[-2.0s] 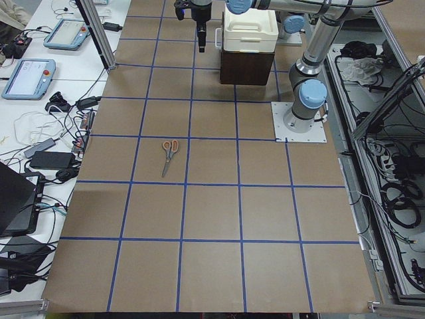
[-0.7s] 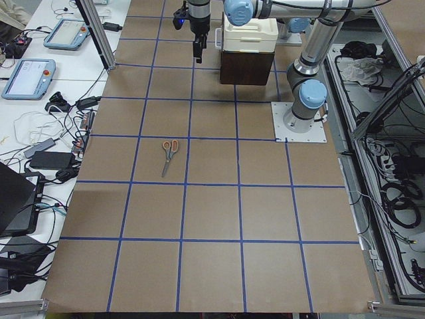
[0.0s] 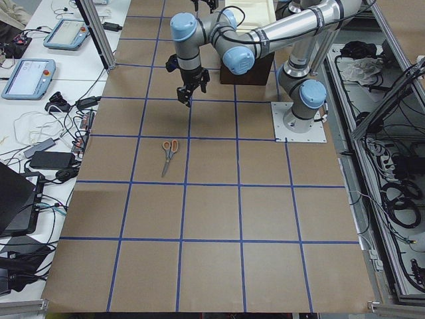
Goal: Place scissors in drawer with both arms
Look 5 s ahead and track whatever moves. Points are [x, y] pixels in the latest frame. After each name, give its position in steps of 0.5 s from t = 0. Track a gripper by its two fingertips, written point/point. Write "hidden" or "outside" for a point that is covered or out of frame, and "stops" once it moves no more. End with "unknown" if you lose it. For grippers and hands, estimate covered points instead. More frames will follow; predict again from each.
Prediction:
robot's left gripper: [190, 106]/[204, 93] [184, 132]/[201, 122] [176, 147]/[194, 139] [170, 155]/[189, 151] [166, 158]/[185, 158] [164, 159]/[182, 160] stops
robot's right gripper: [212, 18]/[198, 13] [210, 26]/[195, 27] [213, 32]/[200, 37] [216, 35]/[204, 41] [218, 37]/[206, 43] [218, 36]/[206, 42] [219, 36]/[207, 42] [221, 35]/[209, 41] [222, 39]/[210, 44] [219, 40]/[209, 45] [218, 37]/[204, 43]

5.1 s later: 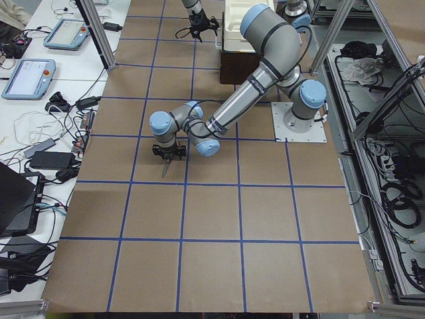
orange-handled scissors: [169, 155] [169, 155] [170, 156] [171, 157] [171, 157] [171, 157] [171, 157] [171, 157] [171, 156] [170, 151] [169, 145]
wooden drawer with white handle: [238, 43] [238, 43] [238, 43] [238, 43] [238, 43] [238, 43] [238, 43] [237, 43] [235, 43] [231, 43] [227, 43]
robot's left gripper: [165, 157]/[181, 158] [166, 157]/[180, 157] [169, 157]/[178, 158] [169, 158]/[177, 158] [169, 158]/[176, 158] [170, 158]/[177, 158] [170, 158]/[177, 158] [170, 157]/[177, 158] [169, 156]/[176, 157] [169, 155]/[176, 155] [167, 147]/[174, 147]
robot's right gripper: [217, 37]/[204, 42] [217, 33]/[203, 39] [217, 36]/[205, 44] [218, 37]/[206, 46] [217, 36]/[205, 44] [219, 36]/[208, 44] [221, 37]/[210, 45] [220, 39]/[211, 47] [217, 41]/[211, 46] [213, 41]/[207, 45] [208, 41]/[202, 45]

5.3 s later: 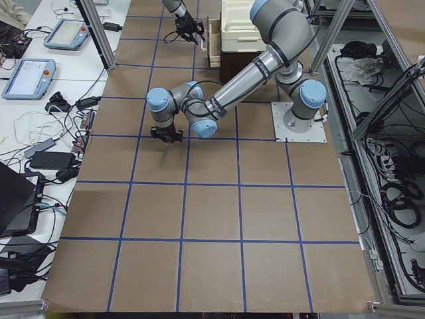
orange-handled scissors: [168, 141] [170, 127] [172, 113] [175, 98] [183, 81] [189, 67] [193, 59] [195, 52] [197, 46] [199, 39] [199, 34]
wooden drawer with white handle: [224, 43] [220, 43] [215, 43] [211, 43] [208, 43] stops
robot's left gripper: [166, 142]/[174, 143] [167, 138]/[174, 139] [168, 125]/[176, 126] [172, 101]/[180, 102] [180, 82]/[188, 84] [187, 69]/[195, 71] [189, 64]/[197, 66] [191, 59]/[199, 61] [194, 53]/[201, 53] [196, 43]/[203, 44] [197, 39]/[204, 39]
robot's right gripper: [206, 42]/[200, 45] [202, 42]/[196, 45] [197, 43]/[192, 45] [193, 43]/[188, 45] [189, 42]/[183, 44] [186, 40]/[179, 43] [186, 28]/[171, 32] [191, 5]/[174, 5] outside outside outside

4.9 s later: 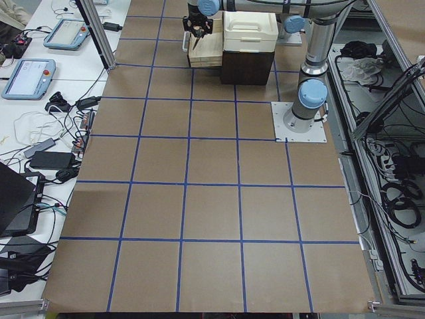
orange-handled scissors: [199, 34] [200, 33] [200, 32] [202, 34] [203, 36] [205, 39] [207, 41] stops
robot's left gripper: [196, 39]/[203, 40] [197, 38]/[204, 39] [197, 37]/[203, 38] [199, 39]/[205, 39] [201, 41]/[208, 41] [204, 42]/[210, 43] [206, 45]/[212, 45] [201, 42]/[215, 42] [198, 37]/[213, 37] [191, 34]/[208, 32] [195, 34]/[212, 30]

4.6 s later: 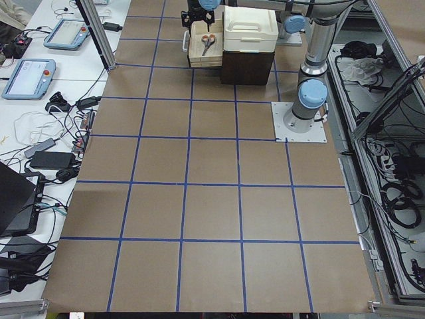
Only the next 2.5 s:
robot's left gripper: [191, 34]/[208, 31] [196, 35]/[212, 30] [197, 36]/[208, 26] [199, 40]/[205, 29] stops

